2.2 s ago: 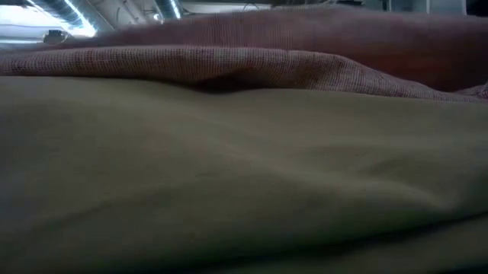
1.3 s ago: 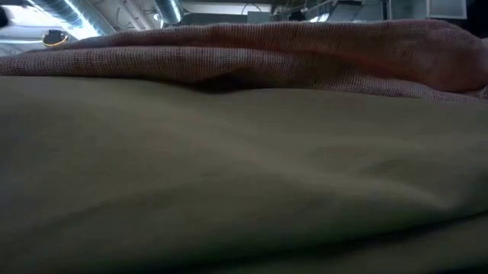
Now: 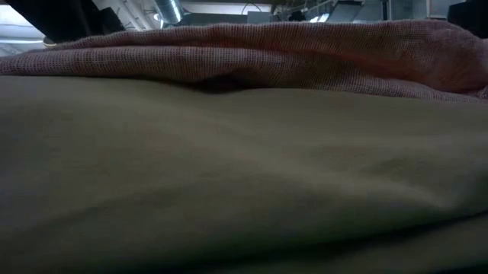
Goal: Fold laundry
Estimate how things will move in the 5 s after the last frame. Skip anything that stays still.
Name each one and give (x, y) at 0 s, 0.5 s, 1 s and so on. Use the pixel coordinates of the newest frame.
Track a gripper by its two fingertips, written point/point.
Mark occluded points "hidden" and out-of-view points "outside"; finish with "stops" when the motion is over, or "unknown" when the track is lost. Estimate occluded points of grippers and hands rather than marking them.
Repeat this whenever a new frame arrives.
pink woven shirt: (278, 58) (274, 60) (269, 61) (262, 64) (259, 65) (271, 67) (283, 68) (290, 69) stops
khaki garment: (240, 177) (240, 177) (241, 177) (243, 177) (246, 177) (252, 177) (256, 178) stops
left gripper: (69, 65)/(103, 57) (47, 82)/(75, 76) (31, 95)/(53, 92) (33, 95)/(51, 92) (37, 95)/(50, 93) (47, 97)/(59, 94) (55, 97)/(66, 95) (57, 97)/(69, 95) (57, 97)/(69, 95) (57, 95)/(72, 93) (57, 94)/(72, 92)

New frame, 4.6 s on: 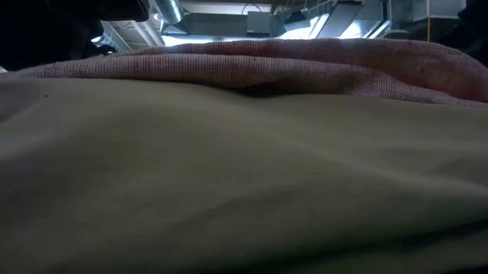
left gripper: (57, 94)/(72, 92) (57, 94)/(72, 92) (57, 94)/(72, 92) (57, 94)/(72, 92) (57, 93)/(74, 91) (57, 93)/(75, 91) (56, 93)/(74, 91) (56, 93)/(74, 91) (59, 85)/(103, 72) (77, 58)/(95, 42) (55, 58)/(31, 50)

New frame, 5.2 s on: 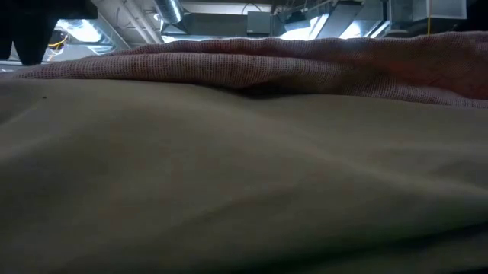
pink woven shirt: (297, 67) (297, 67) (297, 68) (297, 68) (297, 69) (297, 69) (291, 68) (260, 59) (250, 48) (256, 44) (265, 46)
left gripper: (32, 68)/(2, 62) (27, 95)/(0, 88) (34, 99)/(8, 93) (42, 103)/(15, 99) (29, 95)/(10, 93) (17, 88)/(6, 86) (17, 57)/(8, 55) (97, 16)/(87, 16) outside outside outside

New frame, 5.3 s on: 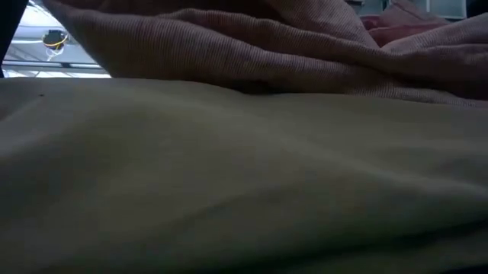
pink woven shirt: (271, 47) (267, 47) (267, 47) (252, 49) (244, 51) (240, 52) (233, 67) (244, 80) (221, 63) stops
khaki garment: (258, 179) (258, 179) (258, 179) (258, 179) (258, 179) (257, 179) (253, 183) (249, 188) (249, 185) stops
left gripper: outside outside outside outside outside outside (79, 63)/(96, 62) (94, 80)/(118, 76) (143, 47)/(174, 43) (156, 49)/(198, 46) (118, 49)/(156, 46)
right gripper: outside outside outside outside outside outside (414, 94)/(440, 94) (406, 98)/(433, 97) (392, 66)/(414, 59) (361, 45)/(374, 32) (375, 56)/(415, 33)

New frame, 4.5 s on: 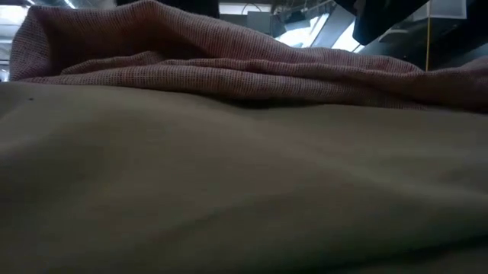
left gripper: (156, 49)/(198, 46) (118, 49)/(156, 46) (72, 52)/(111, 48) (48, 60)/(84, 56) (41, 66)/(74, 63) (40, 69)/(69, 66) (38, 72)/(65, 68) (42, 72)/(68, 68) (45, 72)/(72, 68) (47, 72)/(70, 68) (48, 72)/(67, 68)
right gripper: (361, 45)/(374, 32) (375, 56)/(415, 33) (373, 56)/(413, 34) (372, 56)/(412, 34) (373, 56)/(412, 34) (374, 56)/(414, 34) (374, 56)/(415, 33) (374, 55)/(413, 33) stops

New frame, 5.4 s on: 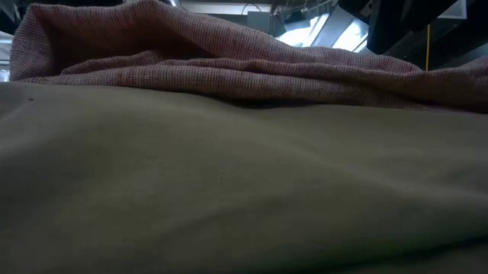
pink woven shirt: (221, 62) (221, 62) (220, 61) (218, 60) (209, 56) (206, 55) (209, 57) (213, 59) (217, 61) stops
khaki garment: (249, 184) (249, 184) (249, 184) (248, 184) (247, 184) (246, 183) (240, 182) (237, 182) stops
left gripper: (50, 72)/(65, 68) (48, 71)/(61, 68) (47, 69)/(57, 67) (46, 68)/(55, 67) outside outside outside outside outside outside outside
right gripper: (374, 55)/(410, 32) (374, 55)/(410, 32) (374, 55)/(410, 32) (372, 55)/(409, 33) (362, 51)/(396, 33) (345, 23)/(368, 21) outside outside outside outside outside

